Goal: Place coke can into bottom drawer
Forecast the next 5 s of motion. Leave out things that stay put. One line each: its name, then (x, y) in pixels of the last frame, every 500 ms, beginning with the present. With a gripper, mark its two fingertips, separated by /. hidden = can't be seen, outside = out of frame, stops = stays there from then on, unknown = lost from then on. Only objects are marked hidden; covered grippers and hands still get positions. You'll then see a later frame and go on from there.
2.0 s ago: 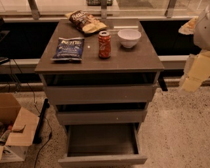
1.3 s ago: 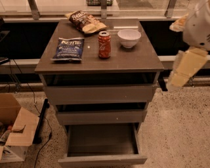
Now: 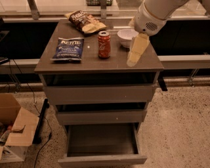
red coke can: (105, 45) (105, 45) (105, 45) (105, 45) (105, 45) (103, 45) (96, 44) (96, 46) (100, 52) (99, 72) (98, 91)
robot gripper with yellow fingers: (130, 65)/(130, 24) (126, 65)/(127, 27) (120, 66)/(123, 33) (114, 64)/(118, 36) (108, 59)/(112, 35) (102, 54)/(104, 35) (93, 48)/(94, 37) (92, 51)/(94, 40) (95, 57)/(97, 45) (94, 76)/(96, 65) (93, 95)/(95, 85)

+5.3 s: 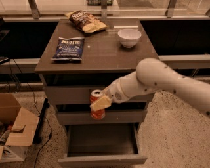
red coke can: (97, 105) (97, 110) (96, 115) (97, 121) (99, 127) (103, 133) (103, 136) (102, 137) (102, 138) (102, 139) (103, 140)
robot gripper with yellow fingers: (92, 108)/(94, 98) (91, 112)/(94, 104) (91, 117)/(93, 109) (92, 122)/(94, 116) (94, 129)/(96, 123) (97, 134)/(99, 128) (98, 137)/(100, 131) (97, 139)/(99, 133) (97, 140)/(99, 134) (98, 141)/(100, 136) (98, 141)/(100, 136)

